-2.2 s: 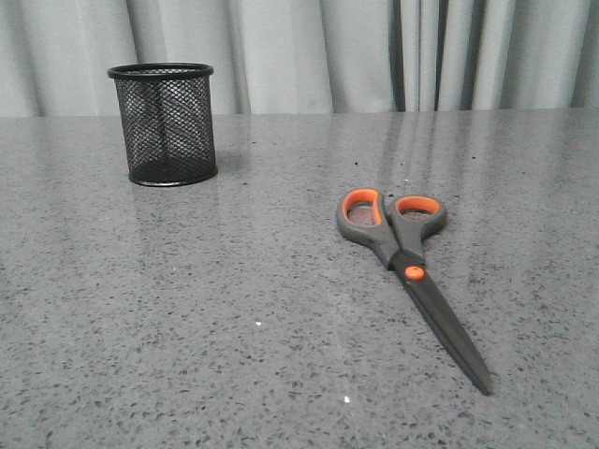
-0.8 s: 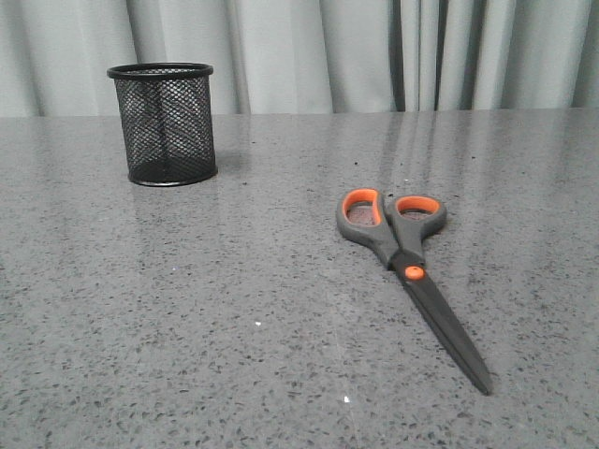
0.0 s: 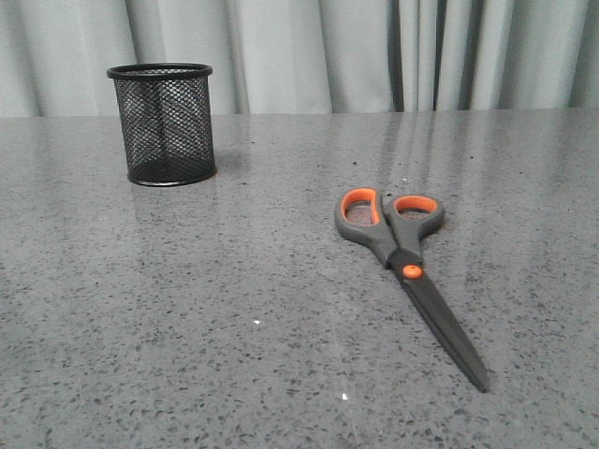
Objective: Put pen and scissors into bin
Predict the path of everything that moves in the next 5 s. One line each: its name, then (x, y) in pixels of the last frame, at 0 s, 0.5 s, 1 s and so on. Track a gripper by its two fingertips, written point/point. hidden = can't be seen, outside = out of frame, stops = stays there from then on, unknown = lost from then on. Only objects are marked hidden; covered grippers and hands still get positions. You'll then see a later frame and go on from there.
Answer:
pink pen: hidden hidden hidden hidden hidden (89, 12) (166, 28) (166, 72) (166, 108) stops
robot's left gripper: outside outside outside outside (7, 160)/(18, 158) outside (176, 36)/(183, 33) outside outside stops
robot's right gripper: outside outside outside outside outside outside outside outside (409, 92)/(476, 84) (352, 235)/(428, 216) (359, 263)/(431, 252)

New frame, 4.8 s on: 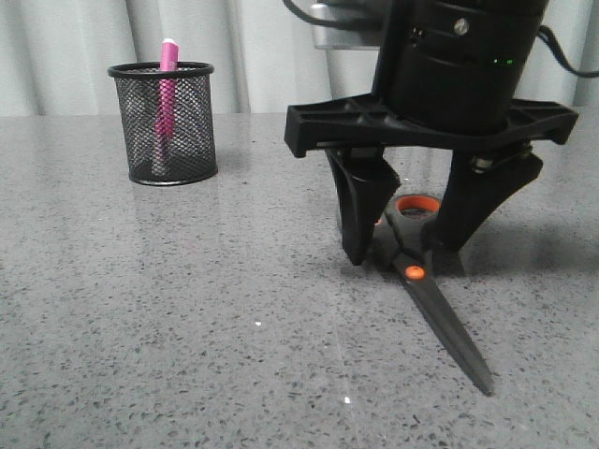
pink pen: (166, 108) (166, 108) (166, 108) (166, 108) (171, 107) (180, 107) stops
grey and orange scissors: (413, 271) (432, 252) hidden (178, 6) (158, 37) (153, 71) (153, 78) stops
robot's right gripper: (356, 255)/(434, 244) (389, 261)/(420, 254) outside outside (113, 16)/(138, 21) (123, 50)/(147, 54) outside outside outside stops

